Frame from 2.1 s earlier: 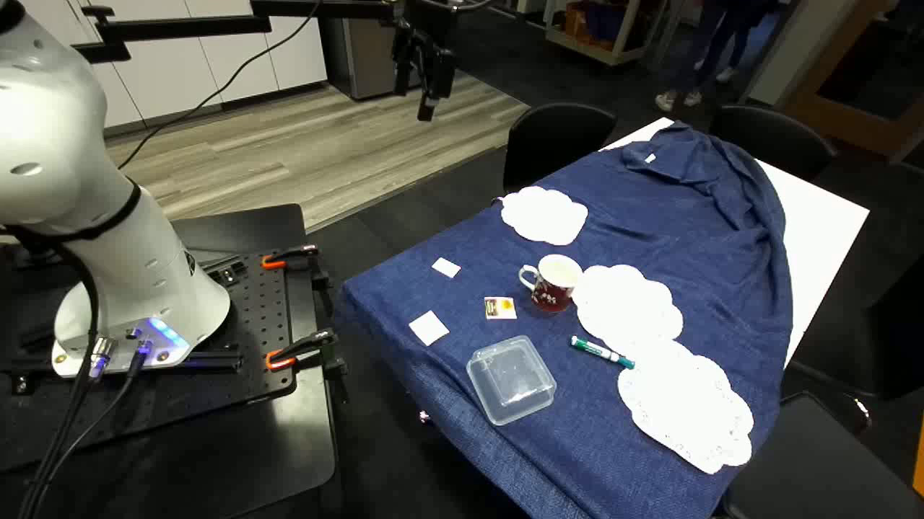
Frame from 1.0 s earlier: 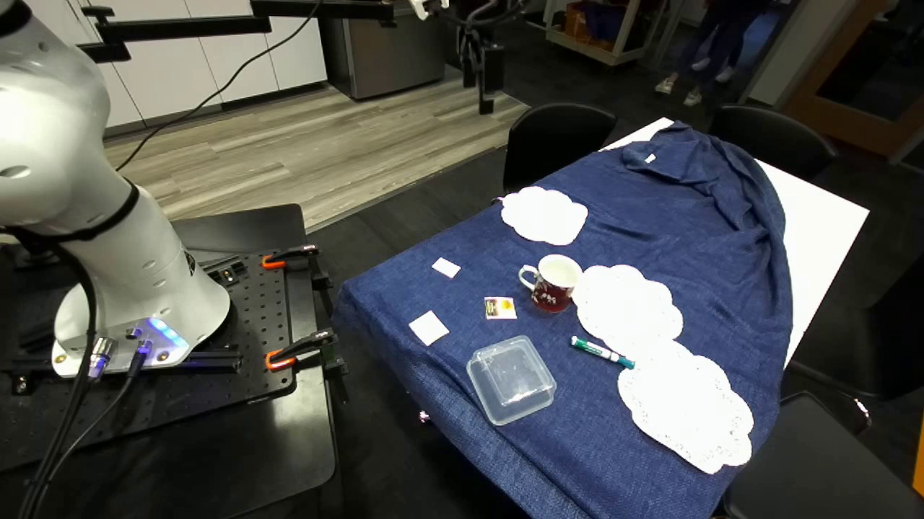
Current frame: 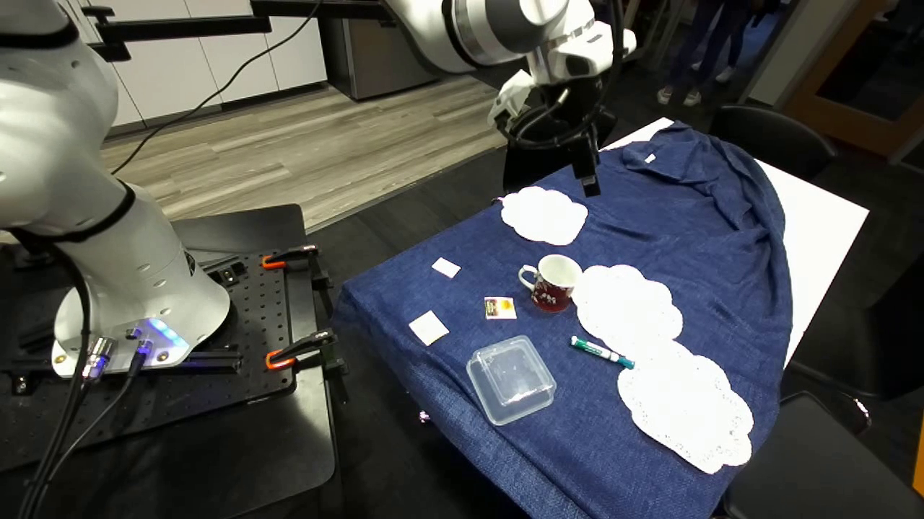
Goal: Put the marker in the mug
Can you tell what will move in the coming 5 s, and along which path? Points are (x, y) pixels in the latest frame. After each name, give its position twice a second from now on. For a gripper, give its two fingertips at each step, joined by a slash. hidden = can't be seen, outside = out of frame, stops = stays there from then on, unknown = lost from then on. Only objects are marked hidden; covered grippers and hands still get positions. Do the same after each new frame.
gripper: (596, 193)/(595, 165) (599, 246)/(605, 216) (600, 286)/(609, 254) (604, 307)/(614, 273) (608, 309)/(620, 275) (610, 337)/(623, 304) (609, 356)/(619, 323) (606, 364)/(614, 334) (603, 369)/(610, 344) (601, 368)/(606, 350) (603, 360)/(604, 353)

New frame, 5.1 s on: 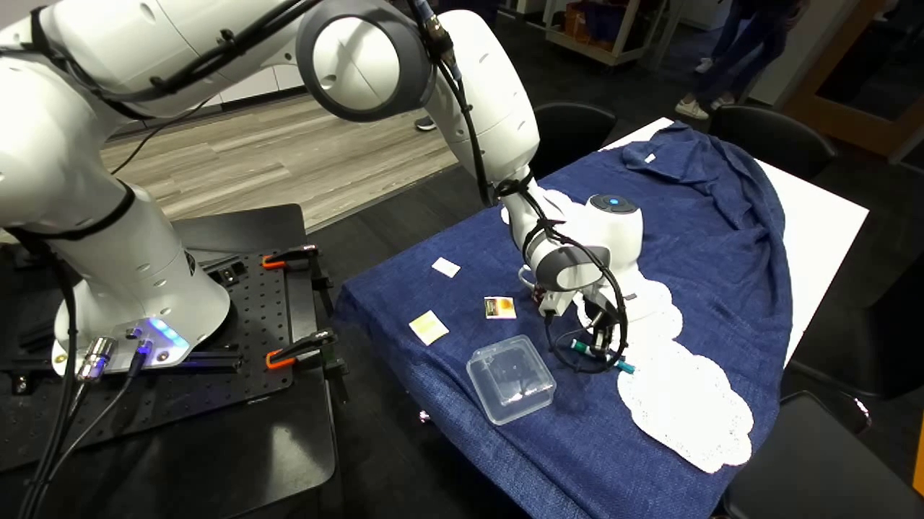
green and white marker: (602, 356) (618, 338) (612, 298) (590, 259) (569, 221) (562, 216) (558, 209) (562, 199) hidden hidden hidden
gripper: (603, 360)/(605, 353) (619, 342)/(620, 335) (614, 303)/(614, 296) (598, 259)/(597, 252) (572, 223)/(570, 217) (567, 221)/(565, 215) (562, 214)/(559, 207) (569, 199)/(564, 192) (576, 188)/(570, 182) stops

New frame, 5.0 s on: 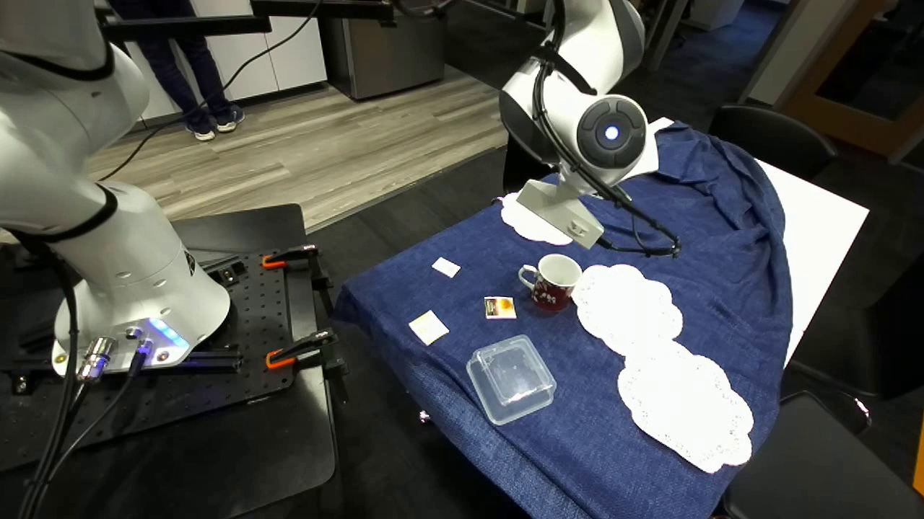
green and white marker: hidden hidden hidden hidden hidden hidden (568, 231) (566, 236) (564, 242) (560, 254) (554, 266)
gripper: (578, 186)/(570, 181) (573, 185)/(564, 181) (576, 207)/(567, 203) (579, 215)/(571, 211) (564, 213)/(556, 209) (569, 230)/(561, 227) (571, 238)/(562, 235) (565, 232)/(557, 230) (565, 238)/(556, 237) (569, 244)/(561, 243) (578, 249)/(554, 245)

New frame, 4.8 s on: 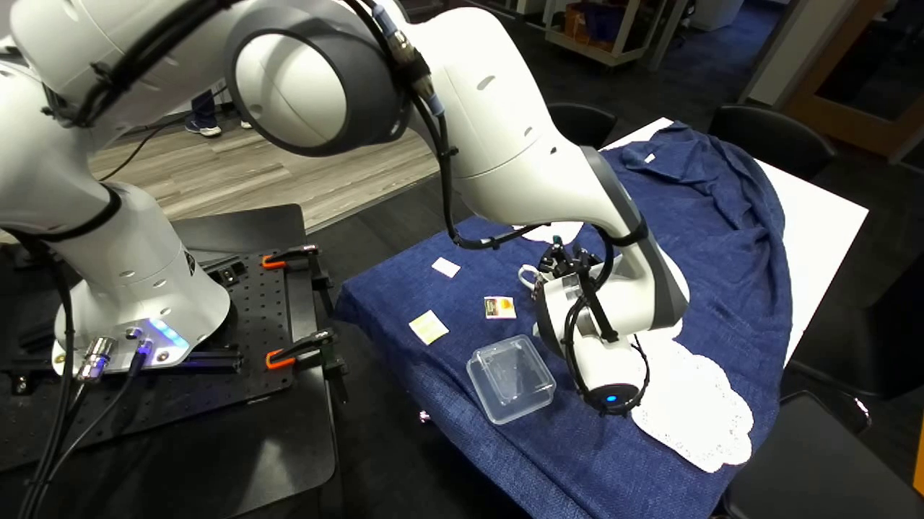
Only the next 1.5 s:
gripper: (573, 246)/(559, 244) (585, 251)/(548, 245) (589, 225)/(545, 220) (584, 182)/(538, 179)

